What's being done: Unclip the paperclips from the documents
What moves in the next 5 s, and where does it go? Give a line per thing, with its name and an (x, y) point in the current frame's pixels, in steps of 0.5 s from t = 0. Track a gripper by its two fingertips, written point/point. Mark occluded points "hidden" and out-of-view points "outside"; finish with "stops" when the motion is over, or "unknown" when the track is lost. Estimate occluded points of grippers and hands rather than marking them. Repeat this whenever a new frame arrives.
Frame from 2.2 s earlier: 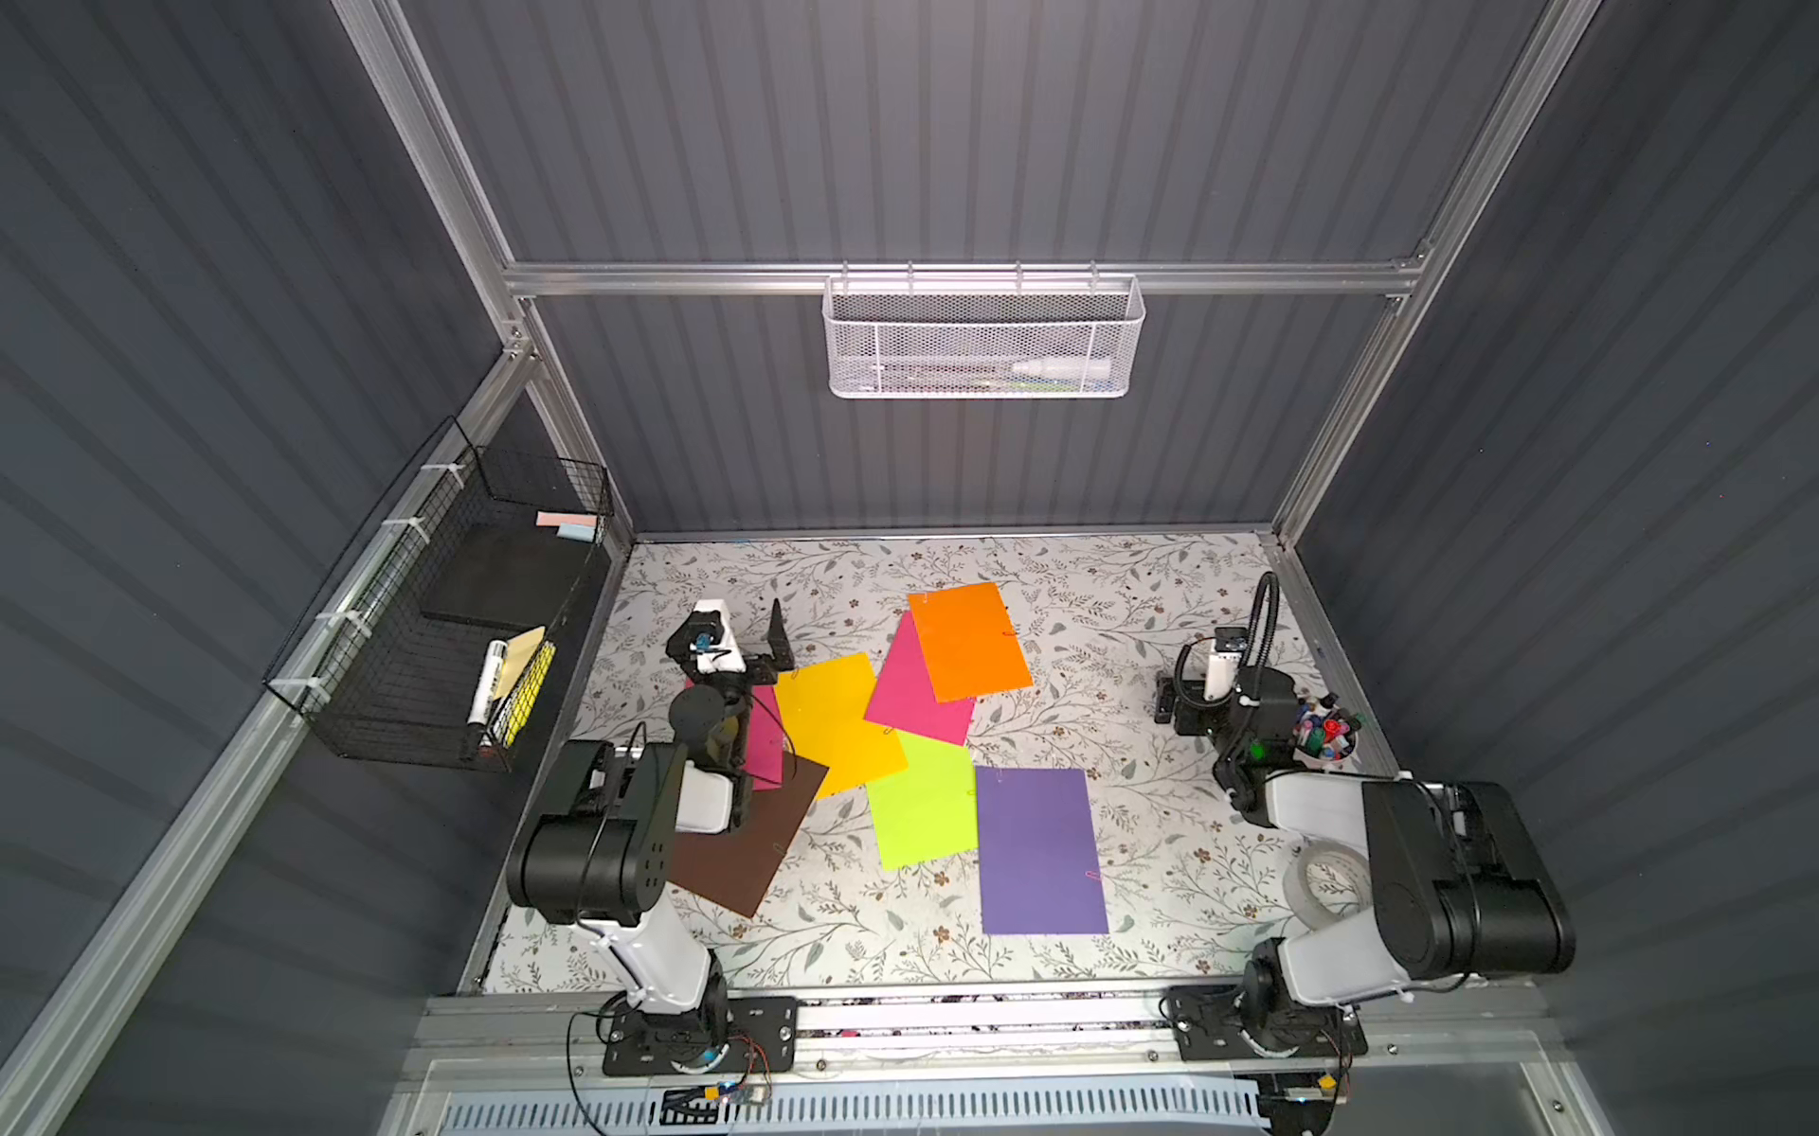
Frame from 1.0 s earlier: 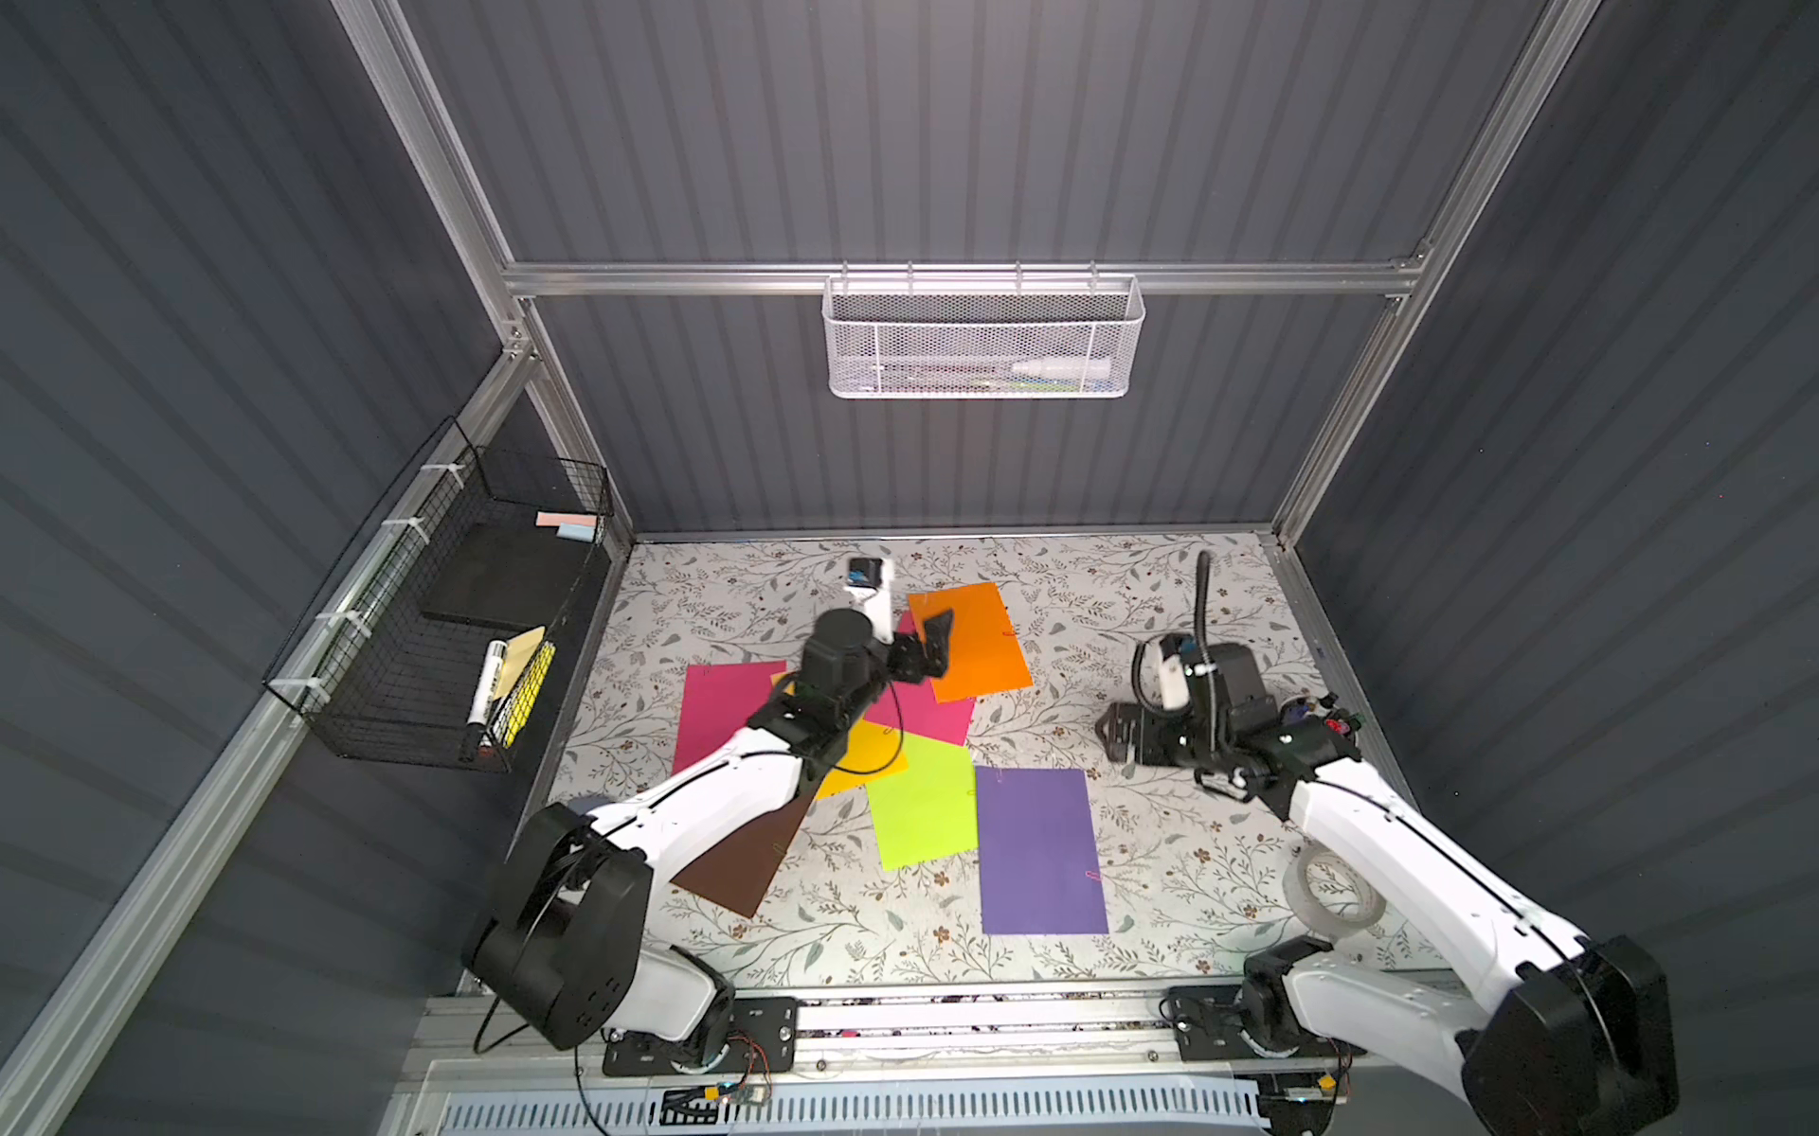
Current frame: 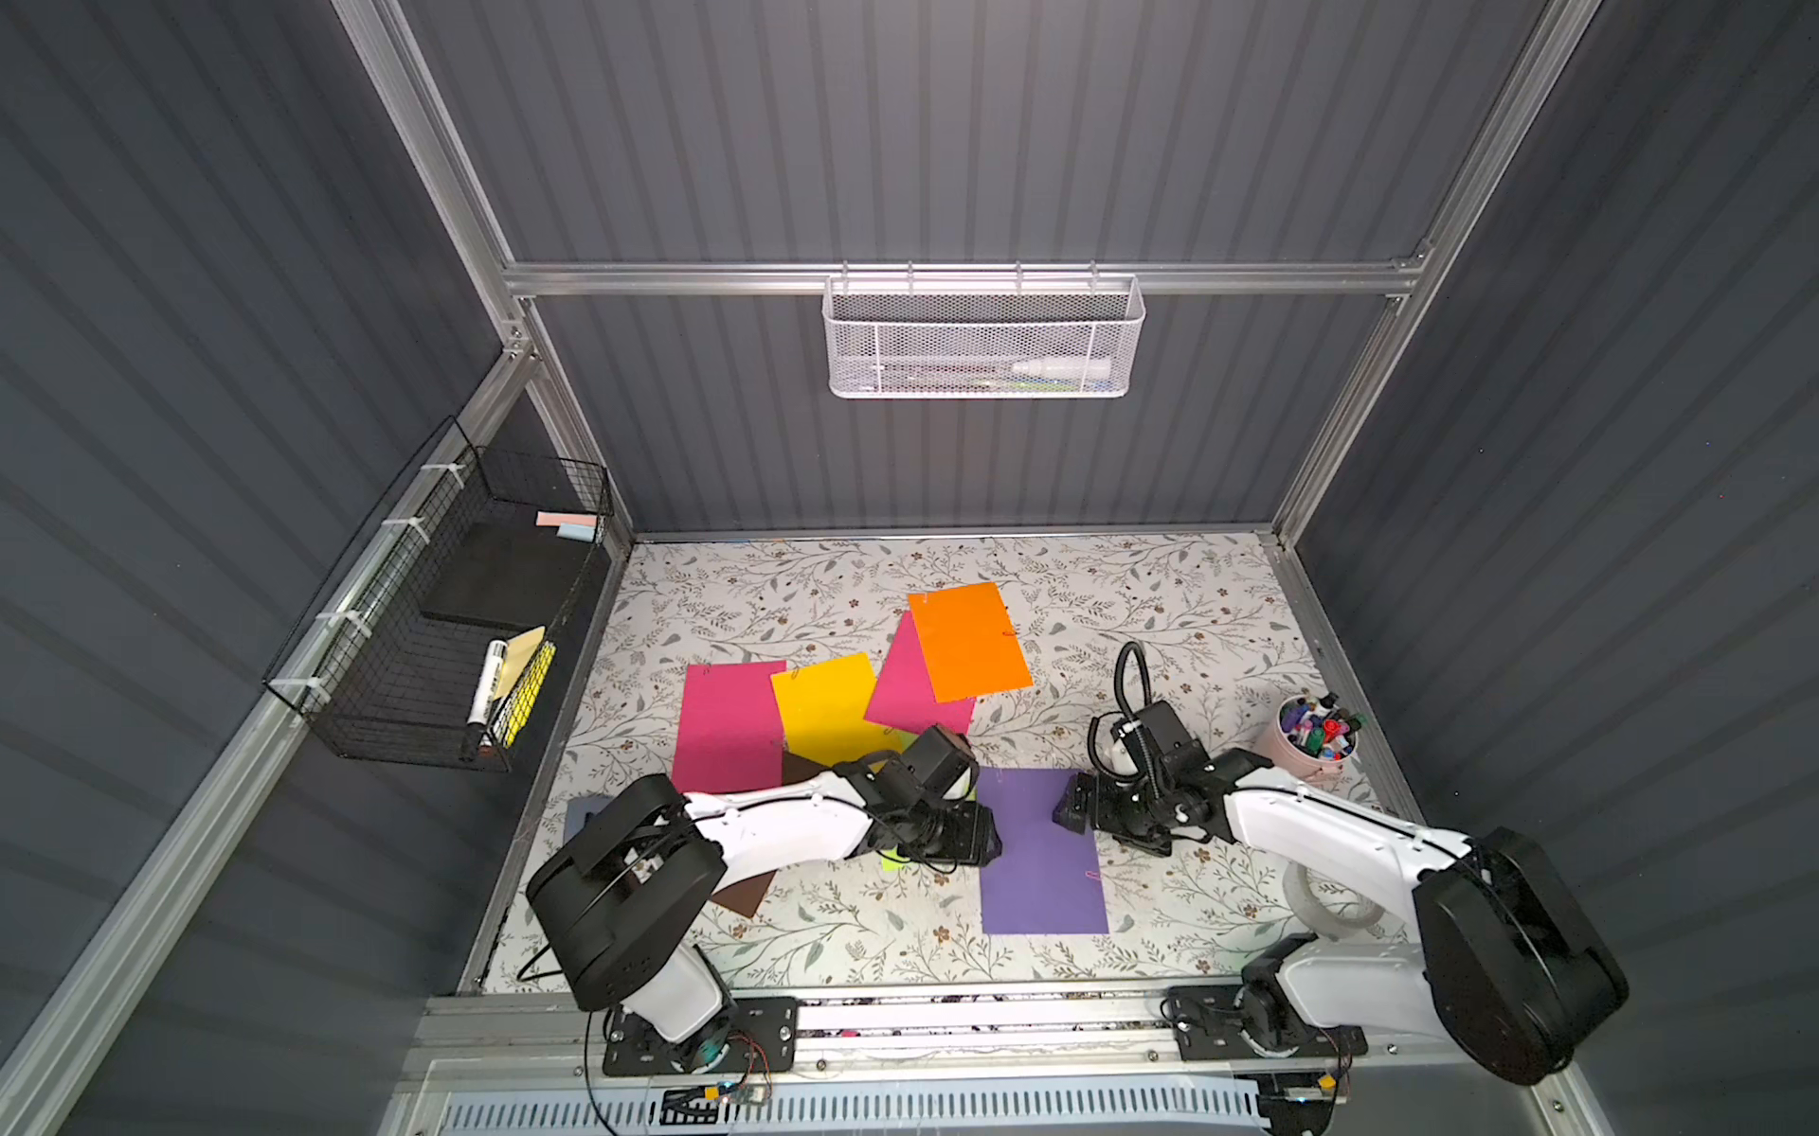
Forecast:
purple paper sheet: (1040, 849) (1040, 849) (1042, 838) (1045, 831) (1057, 841) (1043, 775) (1022, 762) (1014, 768) (1001, 760) (988, 748) (981, 741)
robot's left gripper: (962, 849)/(999, 851) (974, 854)/(1014, 855) (988, 850)/(1021, 853) (992, 846)/(1023, 850) (973, 845)/(1015, 849) (966, 713)/(1007, 717) (976, 706)/(999, 717) (989, 707)/(998, 713) (995, 706)/(996, 706) (993, 679)/(993, 680) (1019, 716)/(1020, 718)
robot's right gripper: (1054, 814)/(1110, 831) (1044, 805)/(1098, 822) (1019, 789)/(1069, 804) (1015, 798)/(1051, 808) (1050, 810)/(1059, 811) (1038, 748)/(1043, 747) (1016, 734)/(1020, 733) (1008, 743)/(1010, 742) (1004, 749)/(1015, 745) (1079, 735)/(1135, 707) (1060, 707)/(1092, 651)

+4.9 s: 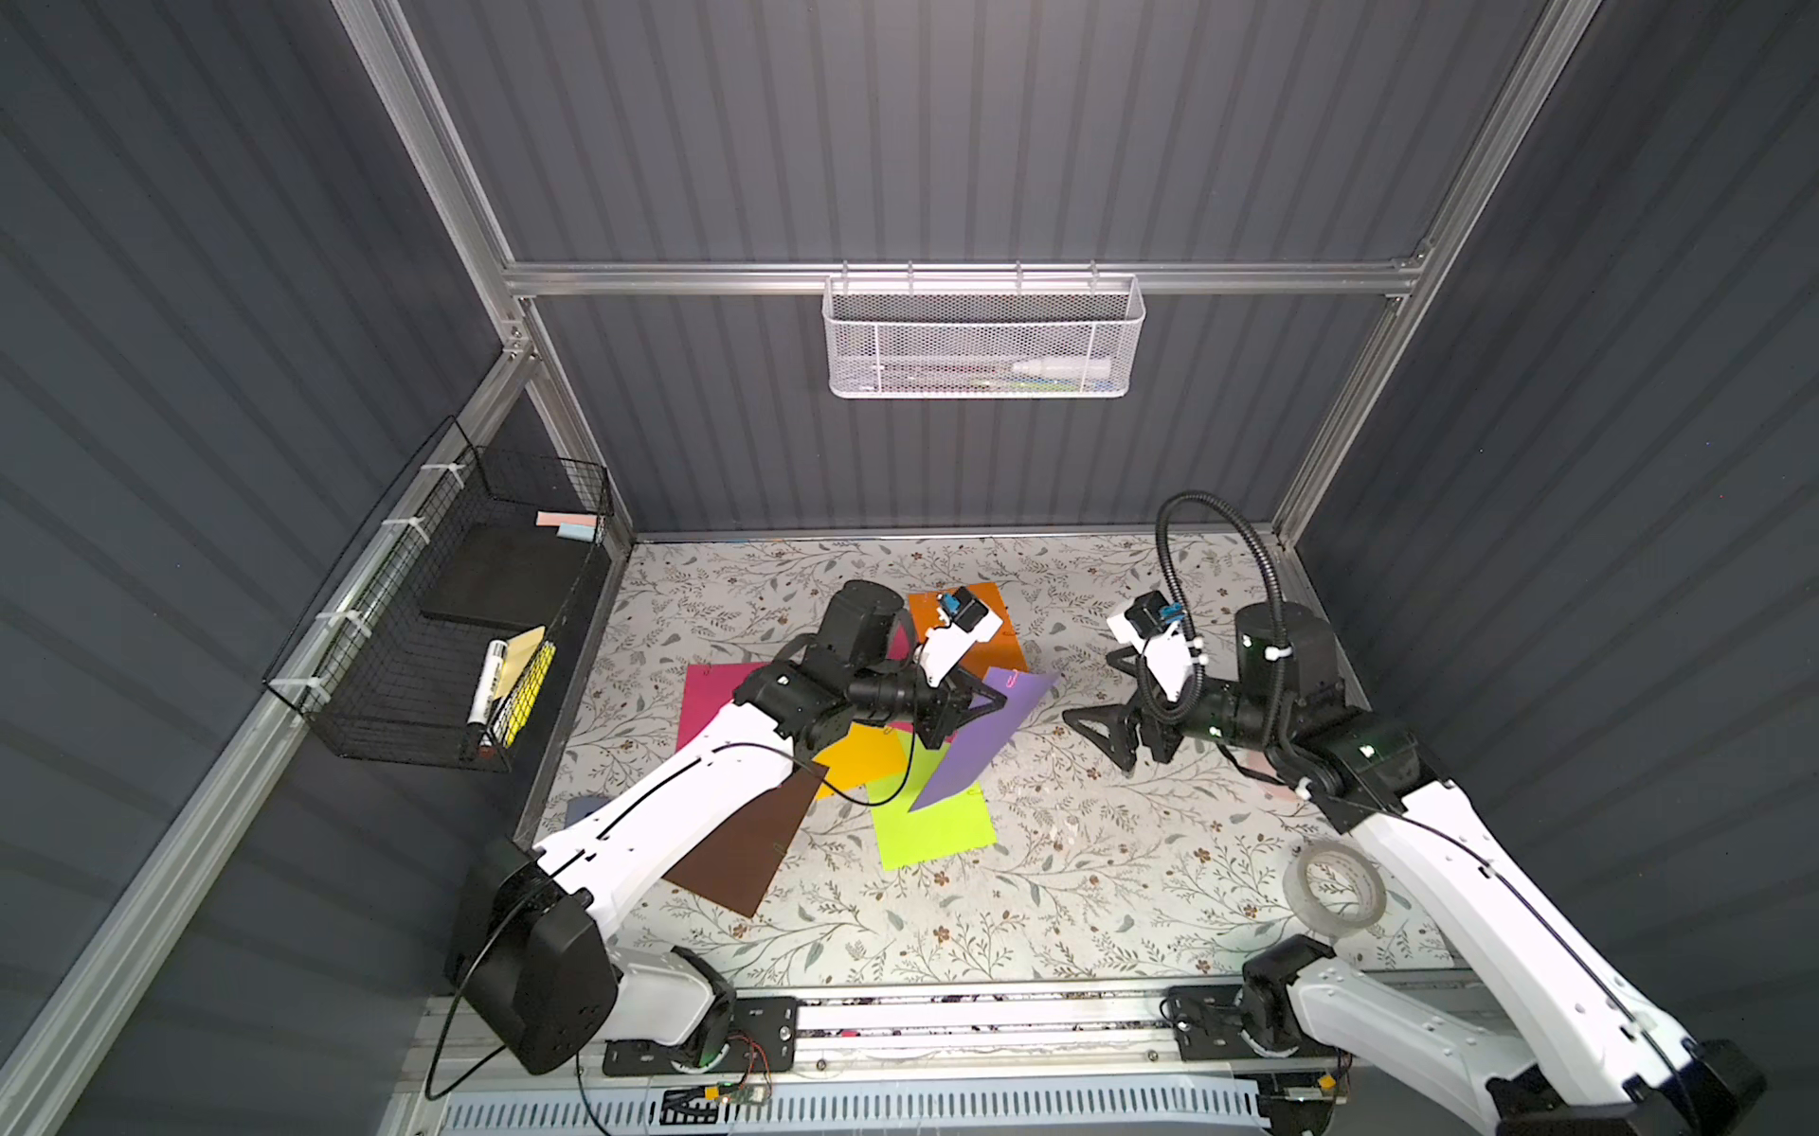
purple paper sheet: (978, 738) (992, 750) (1006, 762) (1015, 761) (1023, 758) (1029, 754) (1032, 749) (1032, 747) (992, 770) stops
robot's left gripper: (1005, 704)/(1006, 705) (1026, 731)/(1026, 732) (1028, 730)/(1029, 731) (1029, 732)/(1030, 733) (1032, 727)/(1032, 728) (1036, 720)/(1037, 721) (1037, 717)/(1037, 718) (1038, 715)/(1039, 717) (1015, 740)/(1016, 741) stops
robot's right gripper: (1067, 716)/(1108, 661) (1047, 692)/(1049, 659) (1041, 712)/(1041, 697) (1042, 708)/(1042, 708) (1048, 708)/(1048, 707) (1054, 700)/(1054, 699) (1055, 699)/(1055, 698) (1057, 697)/(1057, 695) (1066, 686)/(1066, 681) (1052, 713)/(1053, 691) (1042, 716)/(1038, 701)

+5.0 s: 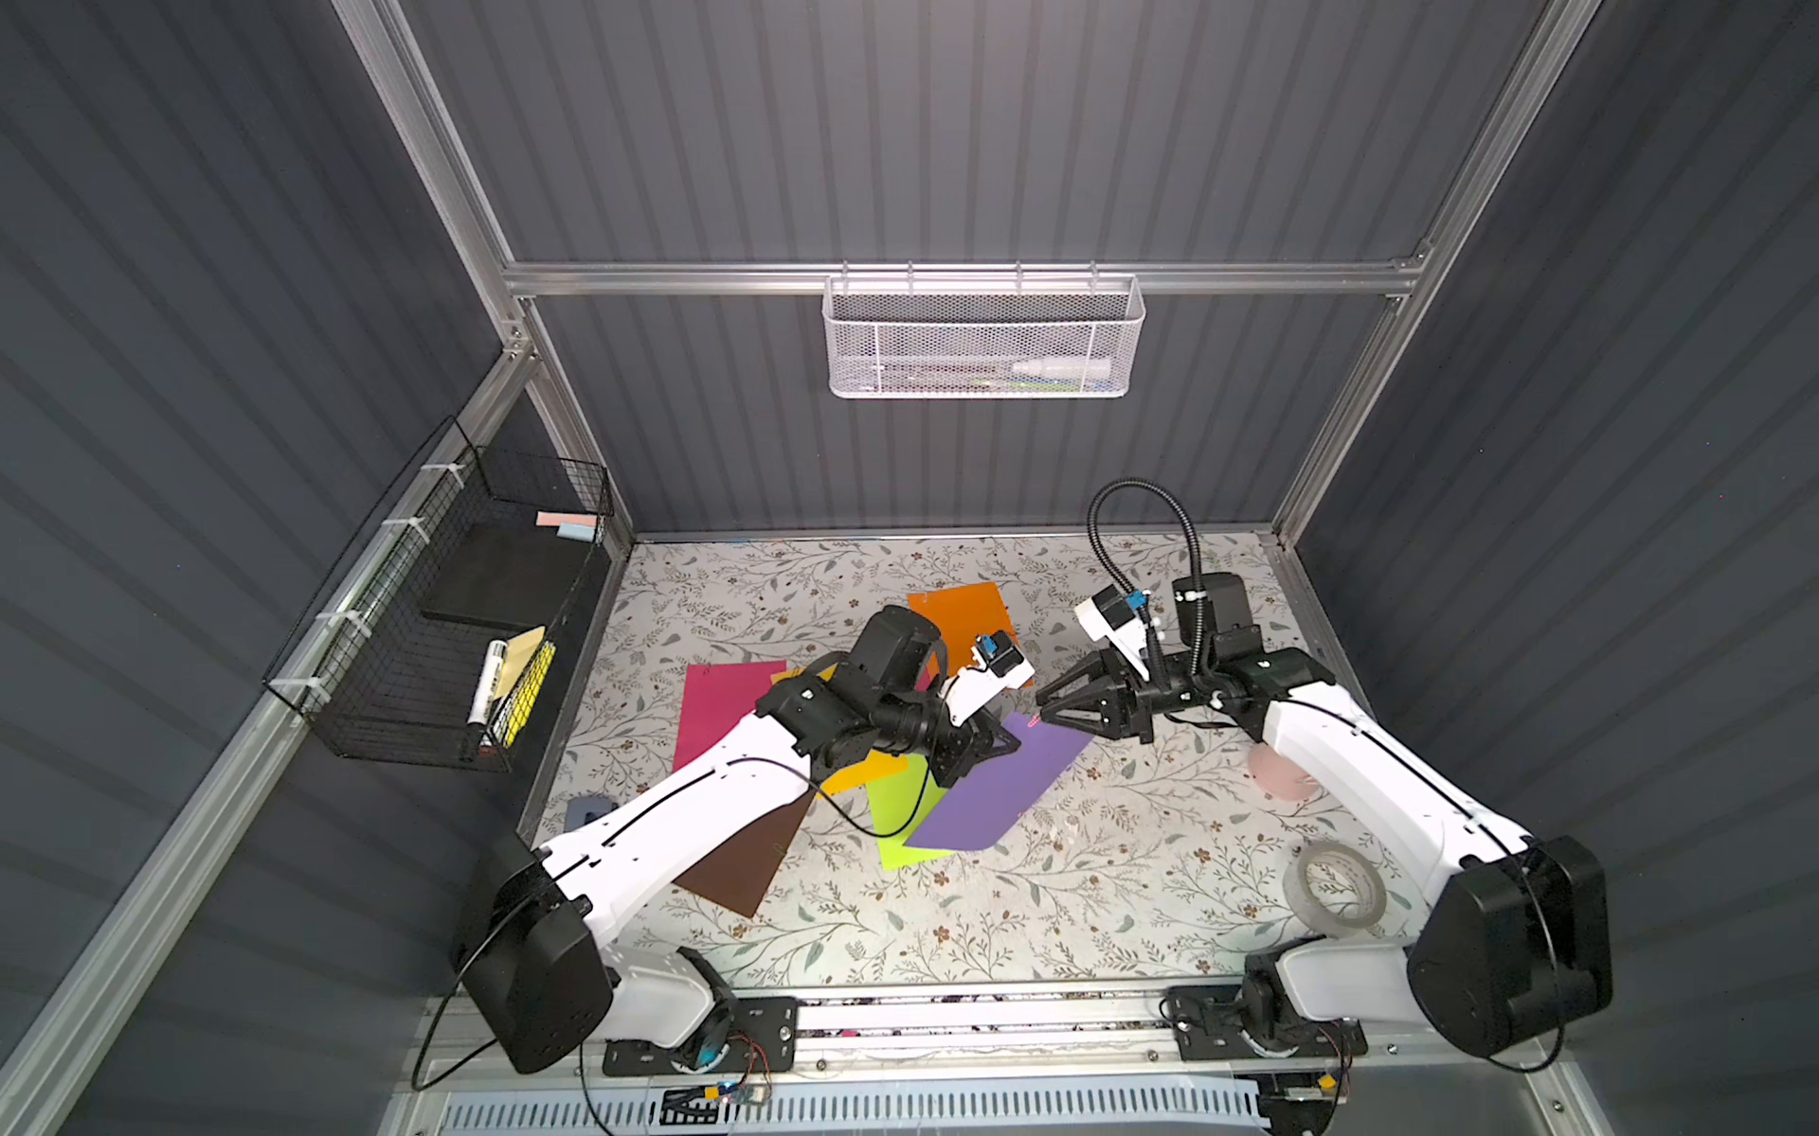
purple paper sheet: (998, 781) (998, 779) (1002, 780) (998, 775) (998, 729) (1000, 703) (1011, 701) (1016, 704) (1010, 689) (997, 662) (990, 656)
robot's left gripper: (1017, 746)/(1017, 747) (1017, 745)/(1017, 746) (1017, 745)/(1018, 746) (1018, 746)/(1018, 747) (1003, 686)/(1004, 688) (987, 662)/(987, 663) (1002, 666)/(1002, 667) (1005, 670)/(1005, 671) (1005, 676)/(1011, 693) (989, 660)/(990, 661) (984, 658)/(984, 659)
robot's right gripper: (1042, 716)/(1038, 701) (1037, 719)/(1036, 715) (1041, 717)/(1041, 717) (1060, 677)/(1060, 676) (1113, 712)/(1113, 712) (1091, 705)/(1122, 699) (1056, 719)/(1062, 674) (1045, 693)/(1045, 692) (1049, 681)/(1049, 680) (1055, 696)/(1049, 663) (1040, 697)/(1036, 667)

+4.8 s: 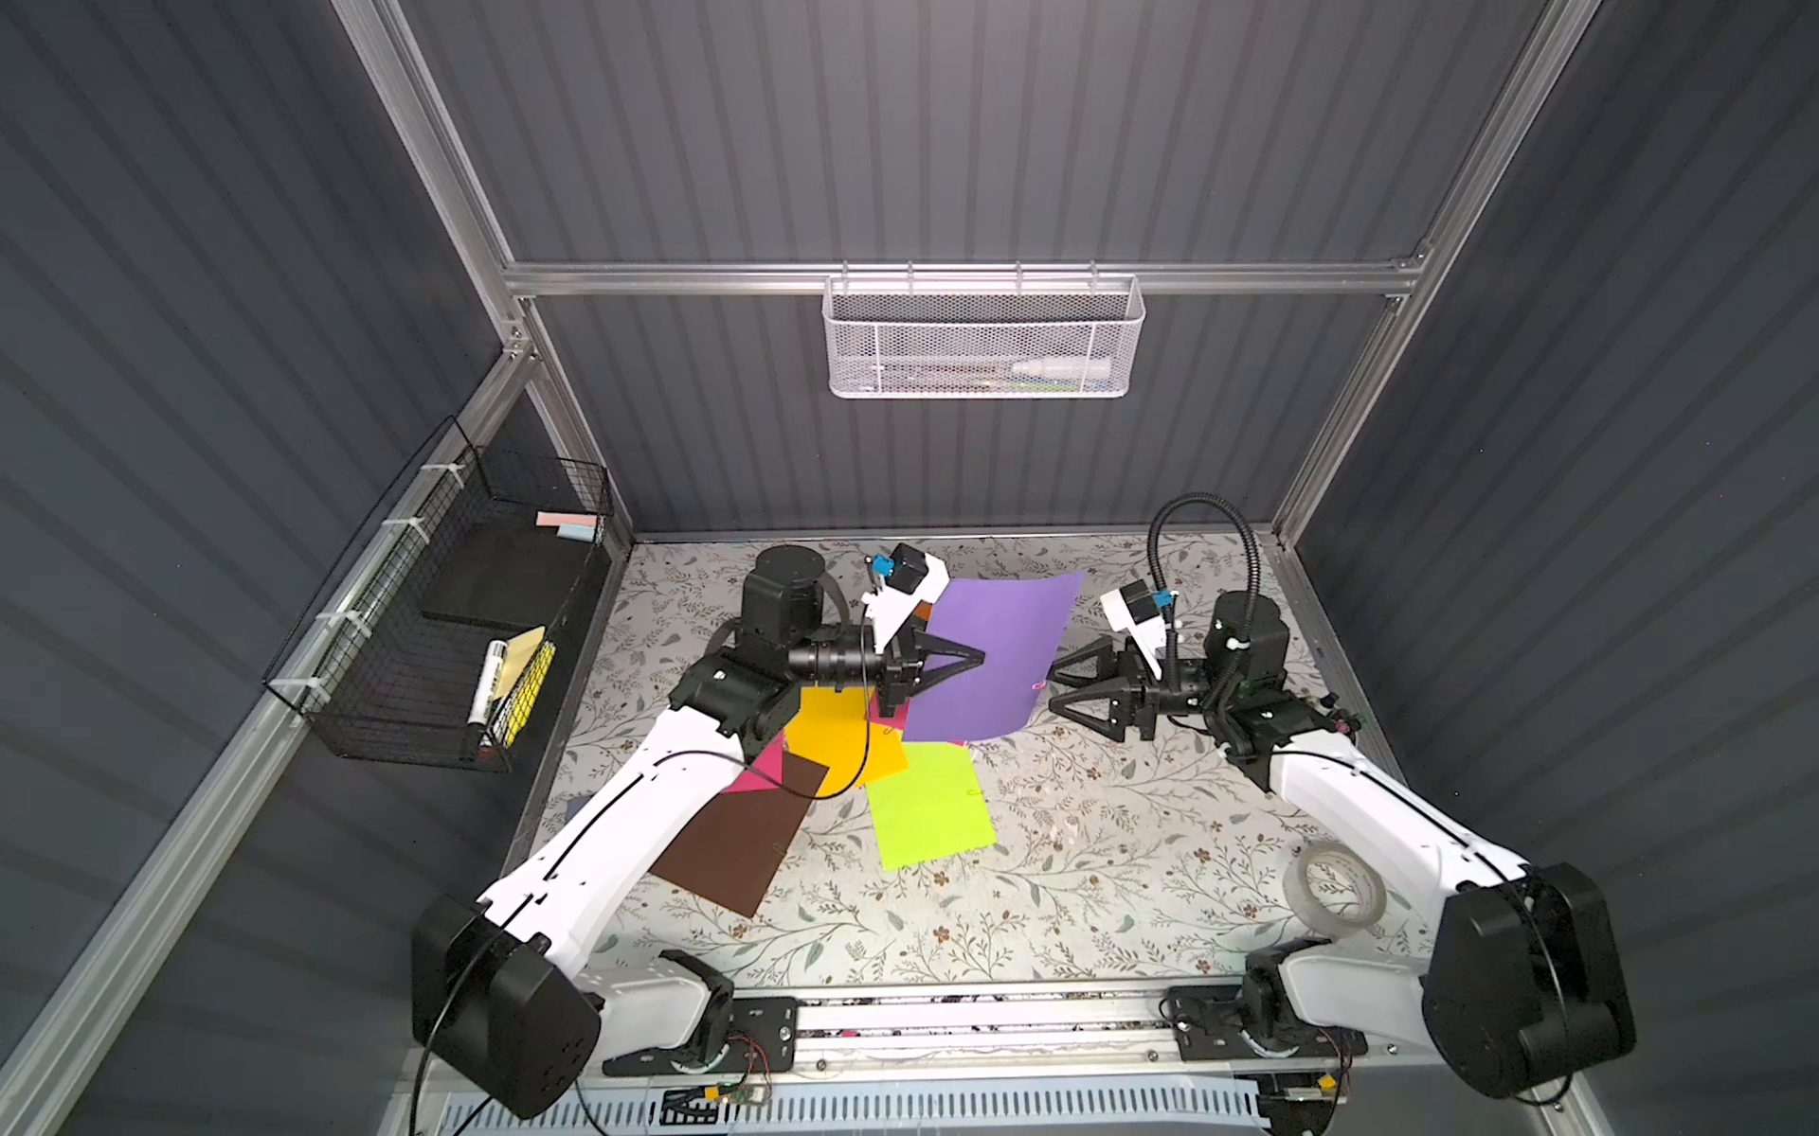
purple paper sheet: (989, 656) (992, 656) (989, 656) (989, 656) (990, 656) (991, 656) (990, 656) (979, 639) (950, 611) (867, 586) (787, 557)
robot's left gripper: (982, 657)/(983, 658) (984, 655)/(985, 656) (972, 646)/(973, 647) (965, 641)/(972, 658) (972, 668)/(974, 676) (969, 667)/(970, 668) (968, 666)/(968, 667) (960, 657)/(961, 657) (946, 622)/(947, 623) (844, 578)/(845, 578) (782, 569)/(784, 569)
robot's right gripper: (1051, 705)/(1046, 674) (1031, 688)/(1029, 677) (1034, 695)/(1034, 693) (1037, 699)/(1037, 698) (1038, 696)/(1037, 695) (1038, 693)/(1038, 691) (1044, 693)/(1044, 692) (1051, 694)/(1051, 693) (1056, 694)/(1056, 694) (1086, 750)/(1101, 754) (1064, 742)/(1094, 744)

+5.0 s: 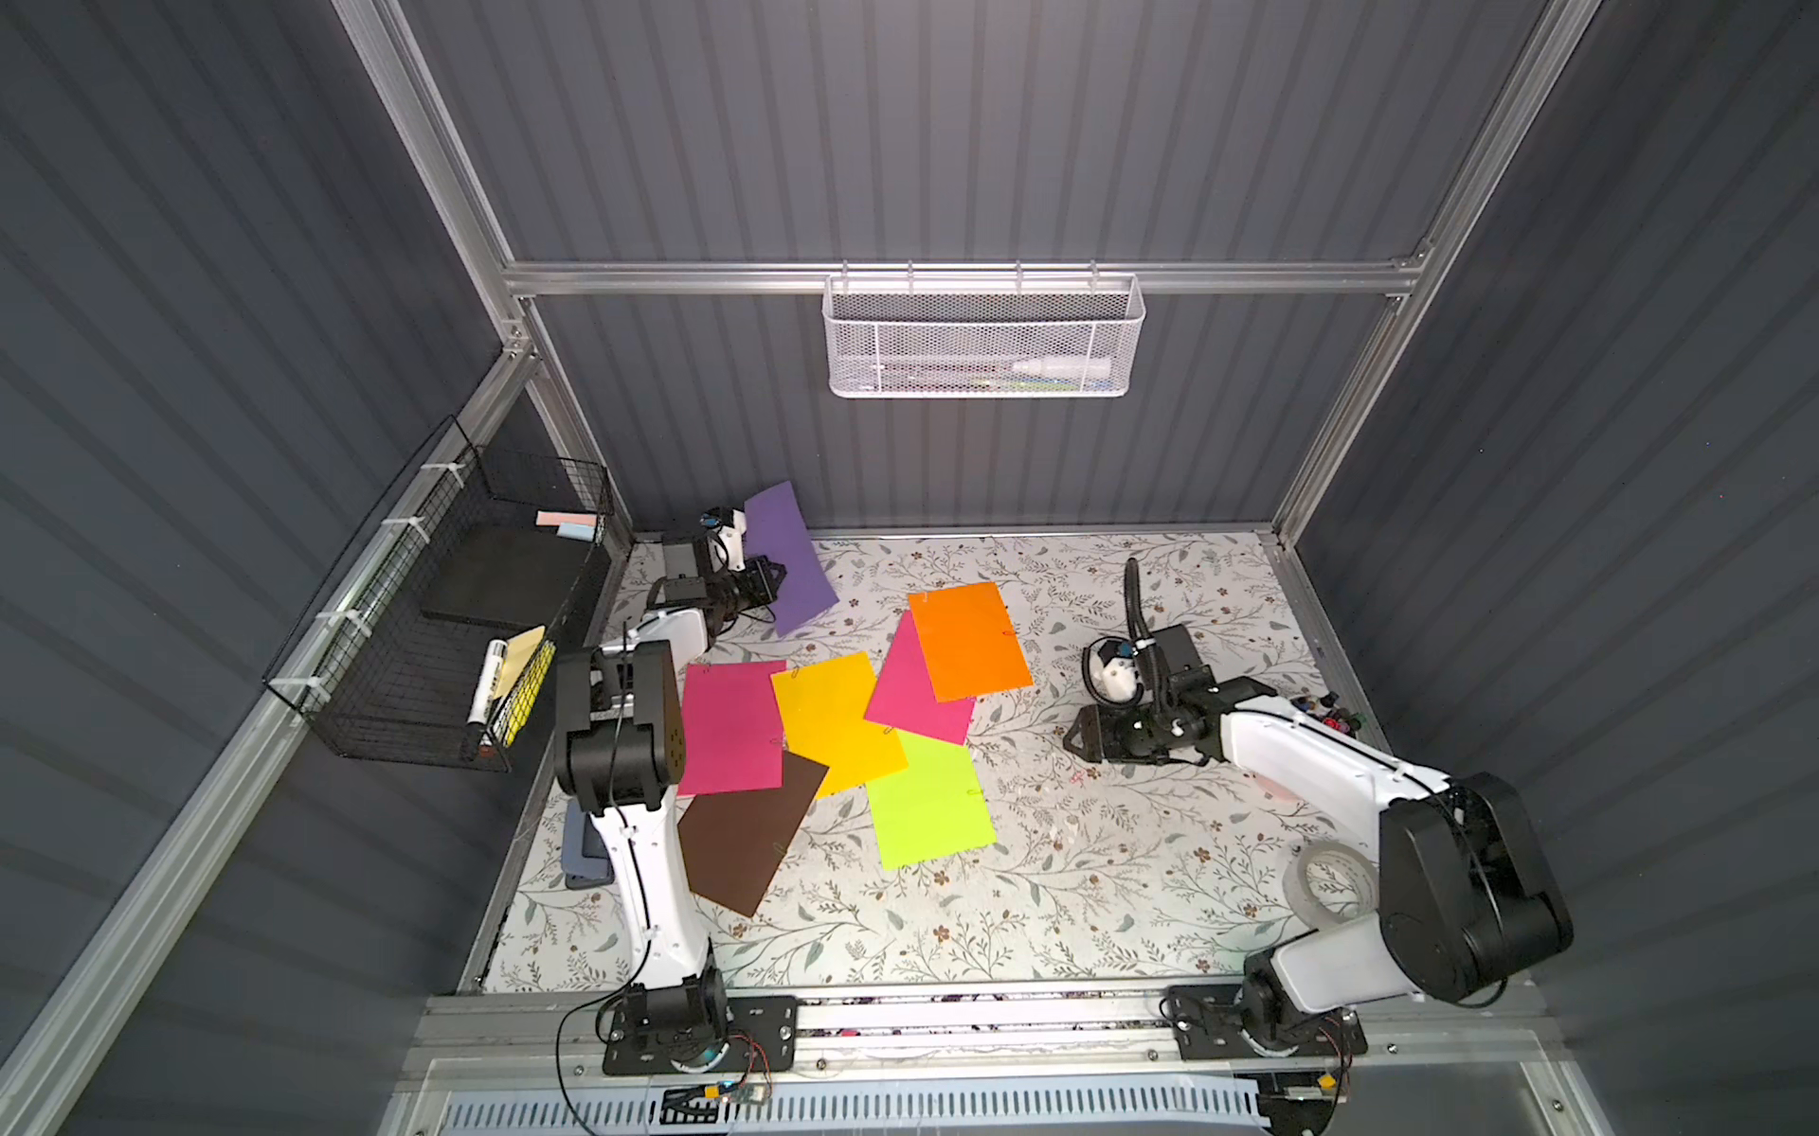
purple paper sheet: (787, 557) (790, 594) stops
lime green paper sheet: (927, 795) (927, 795) (934, 804) (974, 850) (998, 878) (998, 875) (999, 865) stops
yellow paper sheet: (838, 724) (838, 724) (846, 731) (884, 762) (907, 781) (907, 772) (905, 730) (886, 707) stops
robot's left gripper: (782, 569)/(784, 569) (722, 591)/(756, 576) (747, 591)/(798, 576) (787, 647)/(839, 635) (911, 776)/(953, 774) (905, 805)/(948, 796) (893, 737)/(933, 724) (917, 741)/(967, 738) (943, 851)/(977, 852) (960, 849)/(987, 850) (959, 849)/(988, 851)
robot's right gripper: (1064, 742)/(1094, 744) (977, 781)/(1005, 770) (923, 814)/(949, 796) (963, 889)/(991, 868) (1001, 850)/(1049, 831) (979, 842)/(1027, 828) (988, 846)/(1035, 833) (1011, 813)/(1062, 806) (1018, 831)/(1070, 832) (987, 820)/(1034, 825) (991, 826)/(1010, 828)

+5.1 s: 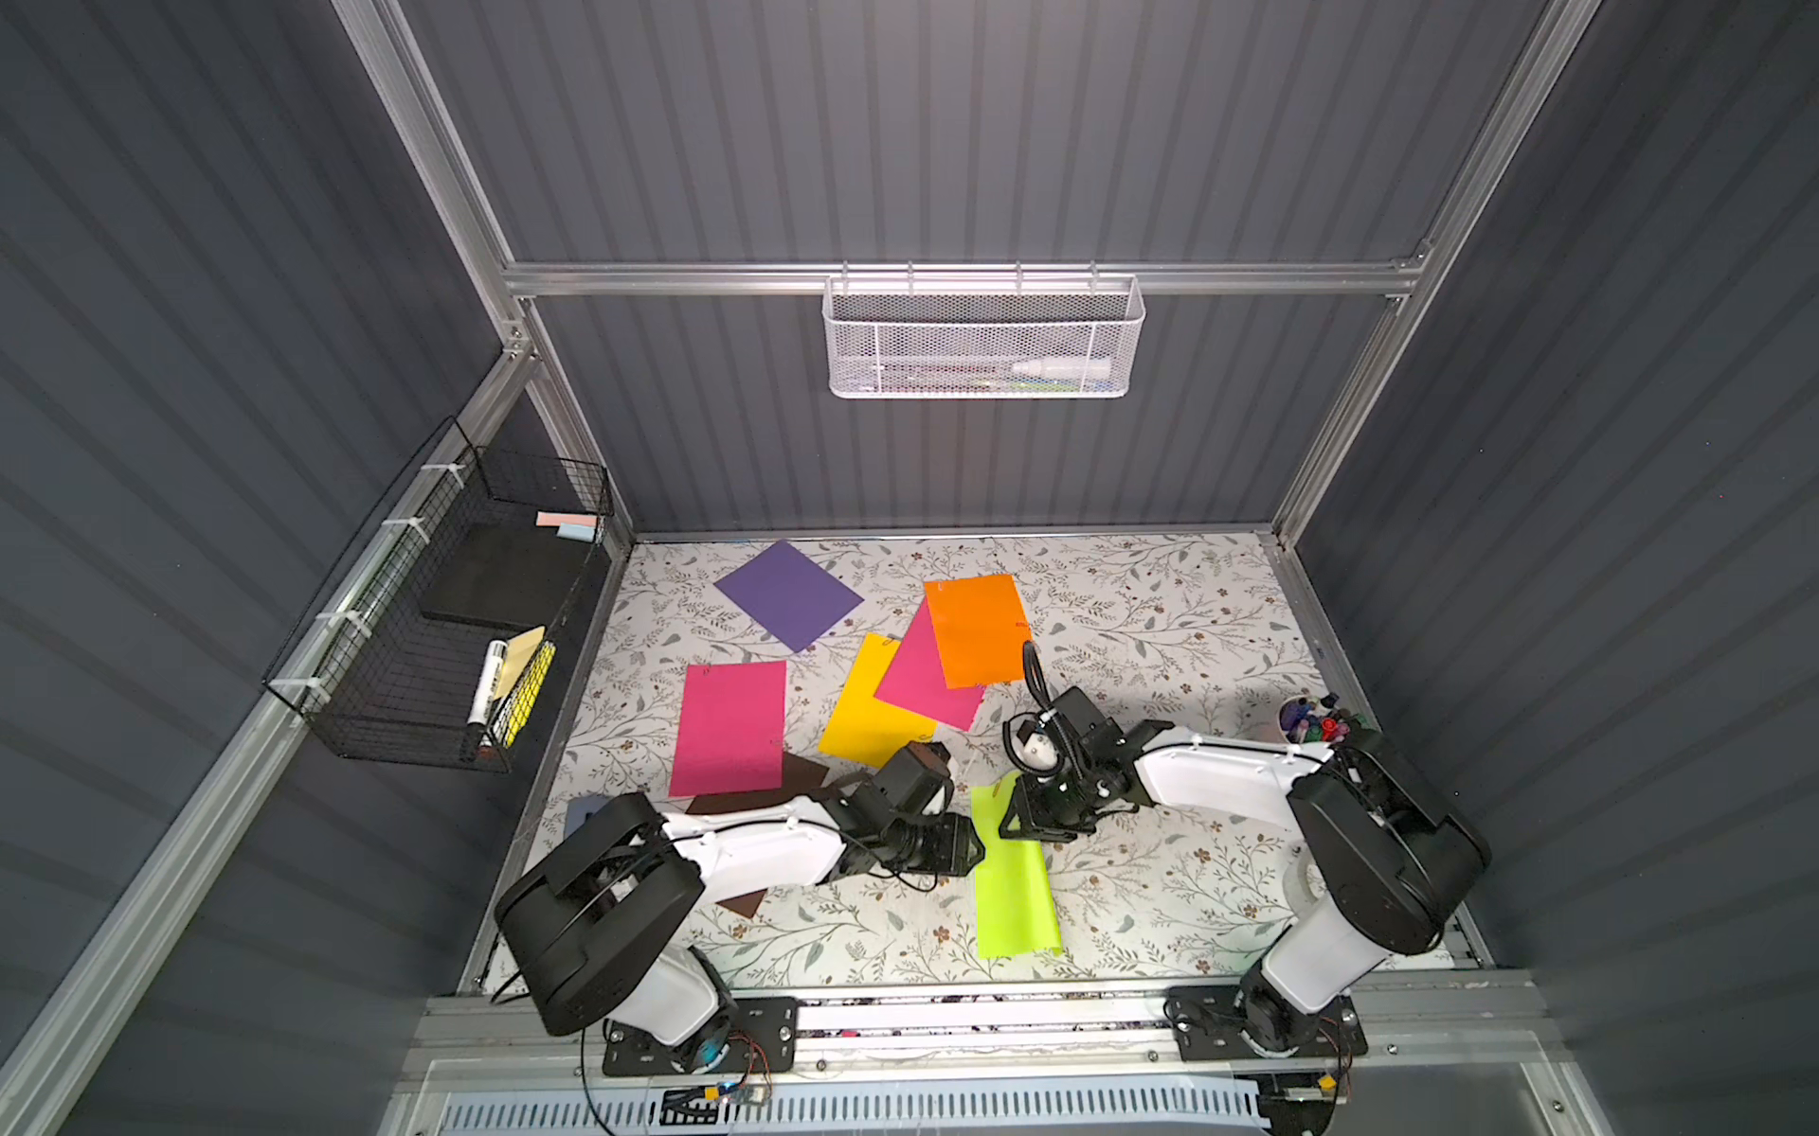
lime green paper sheet: (1015, 866) (1009, 815) (998, 804) (983, 804) (989, 781) (975, 772) (988, 783) (992, 779) stops
robot's left gripper: (949, 854)/(984, 856) (924, 755)/(972, 750) (967, 732)/(990, 737) (978, 737)/(980, 737) (979, 709)/(980, 710) (982, 727)/(983, 727) (996, 737)/(996, 738) stops
robot's right gripper: (998, 829)/(1013, 831) (995, 778)/(1006, 777) (987, 764)/(995, 763) (981, 766)/(992, 764) (1009, 767)/(1042, 753) (1040, 732)/(1069, 694) (1015, 728)/(1015, 700) (1019, 730)/(1017, 722) (1026, 720)/(1026, 719) stops

